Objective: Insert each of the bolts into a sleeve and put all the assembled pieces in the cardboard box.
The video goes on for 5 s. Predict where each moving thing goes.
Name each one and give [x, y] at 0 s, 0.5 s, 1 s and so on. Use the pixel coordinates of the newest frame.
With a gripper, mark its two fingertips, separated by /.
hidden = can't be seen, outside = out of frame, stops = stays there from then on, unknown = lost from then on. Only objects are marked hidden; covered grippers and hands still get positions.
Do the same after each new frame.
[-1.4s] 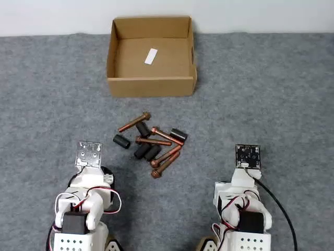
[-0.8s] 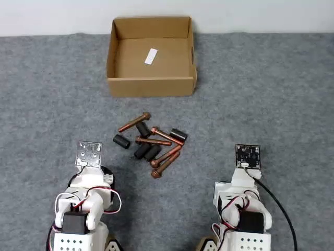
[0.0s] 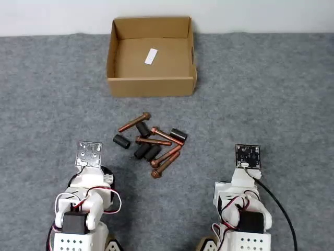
black sleeve: [178, 135] [178, 135] [178, 135] [178, 135] [178, 135] [178, 135] [178, 135] [179, 135] [180, 134] [182, 134] [196, 133]
right gripper: [224, 184]/[230, 184] [224, 181]/[230, 181] [224, 178]/[230, 178] [226, 164]/[232, 164] [205, 149]/[212, 143] [188, 138]/[196, 129] [177, 137]/[185, 126] [174, 136]/[181, 126] [176, 137]/[183, 127] [179, 137]/[185, 129] [193, 135]/[200, 128]

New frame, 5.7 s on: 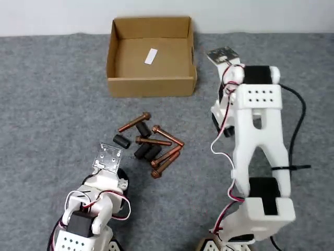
copper bolt: [135, 122] [135, 122] [135, 122] [135, 122] [135, 122] [135, 122] [134, 121] hidden hidden hidden [115, 105]
black sleeve: [229, 131] [238, 134] [240, 135] [240, 135] [240, 135] [240, 135] [240, 135] [242, 132] hidden hidden hidden
black sleeve: [143, 129] [143, 129] [143, 129] [143, 129] [143, 129] [142, 127] [135, 133] stops
left gripper: [114, 168]/[119, 170] [99, 157]/[104, 158] [94, 141]/[100, 142] [112, 111]/[121, 114] [125, 108]/[137, 113] [129, 116]/[142, 124] [132, 117]/[137, 123] [135, 112]/[139, 117] [127, 107]/[133, 111] [119, 102]/[126, 104] [111, 97]/[120, 98]
right gripper: [223, 131]/[233, 125] [233, 132]/[243, 128] [234, 132]/[245, 129] [234, 132]/[245, 129] [234, 132]/[245, 129] [234, 132]/[245, 129] [234, 132]/[245, 129] [236, 129]/[248, 125] [223, 131]/[234, 127] [210, 133]/[220, 129] [196, 135]/[206, 131]

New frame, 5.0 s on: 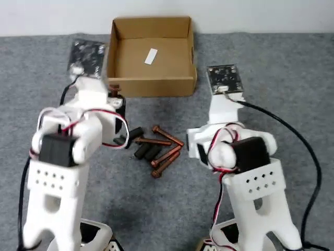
copper bolt: [115, 105] [130, 104] [139, 109] [141, 113] [144, 115] [144, 118] [147, 119] [152, 121] [153, 123] [152, 124] [149, 127]
left gripper: [111, 97]/[120, 98] [122, 93]/[132, 94] [131, 98]/[141, 97] [134, 101]/[144, 100] [138, 102]/[148, 102] [137, 104]/[148, 104] [140, 106]/[151, 106] [146, 107]/[156, 108] [148, 110]/[158, 110] [146, 111]/[156, 112] [143, 115]/[153, 116]
right gripper: [196, 135]/[206, 131] [161, 146]/[171, 140] [150, 152]/[159, 145] [150, 151]/[160, 144] [149, 152]/[159, 144] [147, 154]/[157, 147] stops

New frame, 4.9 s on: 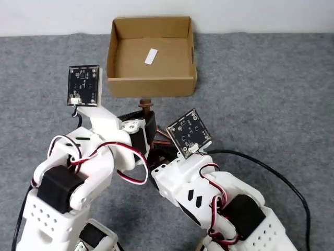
copper bolt: [148, 124] [150, 137] [153, 150] [154, 156] [155, 148] [170, 144] [165, 95] [166, 59] hidden hidden hidden
black sleeve: [152, 151] [153, 156] [154, 162] [154, 162] [155, 156] [170, 149] hidden hidden hidden hidden hidden
left gripper: [142, 112]/[152, 112] [144, 126]/[155, 128] [146, 140]/[157, 143] [141, 144]/[158, 148] [124, 130]/[158, 136] [78, 129]/[103, 127] [71, 146]/[80, 145] [74, 152]/[80, 152] stops
right gripper: [147, 155]/[157, 148] [148, 159]/[158, 151] [149, 162]/[159, 155] [149, 162]/[159, 154] [150, 156]/[160, 148] [163, 143]/[174, 137] [158, 93]/[170, 89] [161, 60]/[171, 56] [169, 66]/[180, 63] [171, 67]/[186, 63] [175, 70]/[190, 66]

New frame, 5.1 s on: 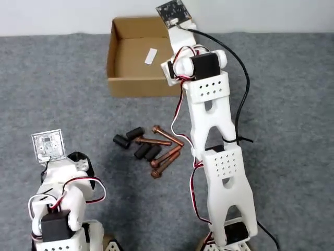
copper bolt: [165, 165] [165, 165] [165, 165] [165, 165] [165, 165] [168, 167] [174, 172] stops
left gripper: [75, 153]/[80, 154] [68, 160]/[73, 160] [60, 166]/[66, 166] [59, 167]/[65, 167] [59, 167]/[65, 167] [59, 167]/[65, 167] [59, 167]/[65, 167] [60, 165]/[65, 165] [63, 155]/[69, 156] [82, 141]/[89, 141] [106, 137]/[115, 134]
right gripper: [176, 71]/[191, 66] [165, 106]/[169, 98] [154, 141]/[147, 130] [153, 152]/[144, 141] [154, 157]/[145, 146] [156, 160]/[146, 150] [155, 159]/[148, 151] [158, 153]/[153, 145] [183, 140]/[187, 131] [225, 142]/[235, 137] [242, 149]/[253, 148]

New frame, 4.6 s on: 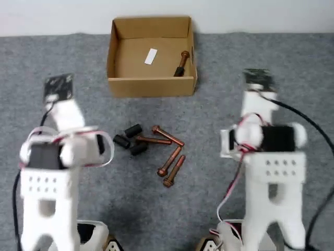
copper bolt: [168, 135] [168, 135] [168, 135] [168, 135] [168, 135] [166, 136] [164, 138] [163, 110] [150, 109] [123, 121] [110, 123]
copper bolt: [170, 161] [170, 161] [170, 161] [170, 161] [170, 161] [166, 164] [161, 169] stops
black sleeve: hidden hidden hidden [266, 163] [265, 164] [265, 164] [266, 164] [262, 161] [251, 162] [232, 160] [197, 159]
left gripper: [87, 138]/[94, 138] [111, 136]/[120, 134] [135, 134]/[145, 130] [155, 133]/[166, 127] [157, 136]/[167, 129] [157, 136]/[166, 131] [157, 134]/[165, 131] [155, 104]/[163, 100] [143, 103]/[151, 99] [116, 114]/[125, 111] [100, 117]/[109, 113]
right gripper: [235, 143]/[246, 140] [243, 150]/[255, 150] [252, 158]/[264, 159] [259, 164]/[271, 168] [258, 165]/[270, 169] [258, 165]/[271, 169] [258, 165]/[271, 168] [254, 162]/[267, 166] [244, 164]/[257, 166] [225, 163]/[238, 163] [191, 164]/[203, 161]

